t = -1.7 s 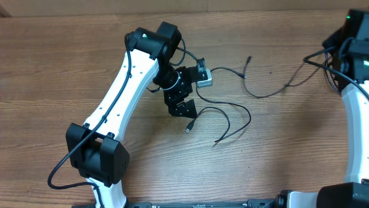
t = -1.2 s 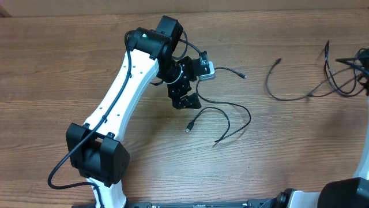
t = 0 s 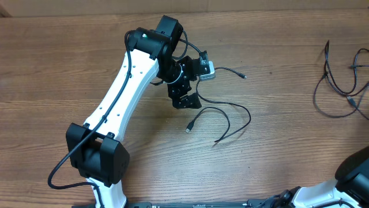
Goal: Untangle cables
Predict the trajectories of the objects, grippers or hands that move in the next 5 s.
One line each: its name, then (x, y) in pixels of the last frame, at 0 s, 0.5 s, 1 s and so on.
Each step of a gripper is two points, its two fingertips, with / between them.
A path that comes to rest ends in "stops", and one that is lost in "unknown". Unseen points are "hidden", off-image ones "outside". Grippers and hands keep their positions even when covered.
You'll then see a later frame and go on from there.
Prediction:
kinked black USB cable: (221, 106) (221, 106) (221, 106) (221, 106) (221, 106) (221, 106) (218, 105) (234, 80) (281, 38) (304, 40) (321, 43)
robot's right gripper: outside outside (362, 39)/outside (287, 64)/(306, 83) (239, 113)/(258, 127) (233, 120)/(246, 129) (240, 120)/(240, 120) (247, 61)/(247, 61) outside (346, 10)/(346, 10) outside

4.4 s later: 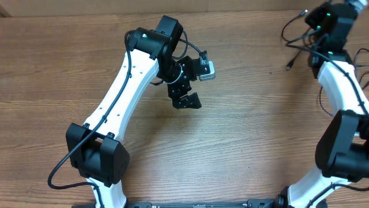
kinked black USB cable: (299, 39) (317, 42) (334, 46) (345, 48) stops
robot's left gripper: (195, 81)/(200, 106) (195, 81)/(200, 106) (195, 81)/(200, 106) (195, 81)/(200, 107) (195, 81)/(200, 106) (195, 81)/(200, 106) (195, 81)/(200, 106) (195, 81)/(200, 106) (195, 81)/(200, 107) (183, 75)/(197, 98) (151, 82)/(174, 109)
robot's right gripper: (331, 7)/(331, 7) outside outside (333, 17)/(354, 30) (235, 59)/(257, 64) (208, 73)/(230, 73) stops

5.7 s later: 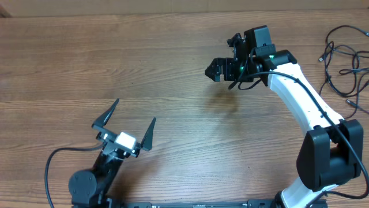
robot's left gripper: (122, 101)/(155, 119) (114, 112)/(148, 125) (107, 120)/(138, 125) (98, 121)/(130, 123) stops
robot's right gripper: (208, 73)/(230, 73) (208, 73)/(230, 73) (208, 73)/(230, 73) (208, 73)/(230, 73) (208, 73)/(230, 73) (208, 73)/(230, 73) (208, 73)/(230, 73) (211, 77)/(234, 76) (221, 94)/(246, 89) (240, 113)/(266, 106) (252, 114)/(280, 106)

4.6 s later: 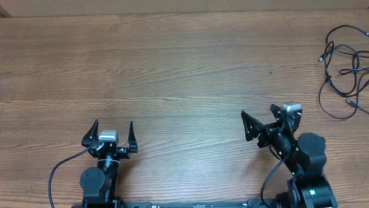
robot's right gripper: (244, 113)/(271, 106) (252, 113)/(280, 105) (255, 119)/(283, 113) (266, 116)/(295, 115) (268, 115)/(299, 115) (265, 117)/(296, 114) stops

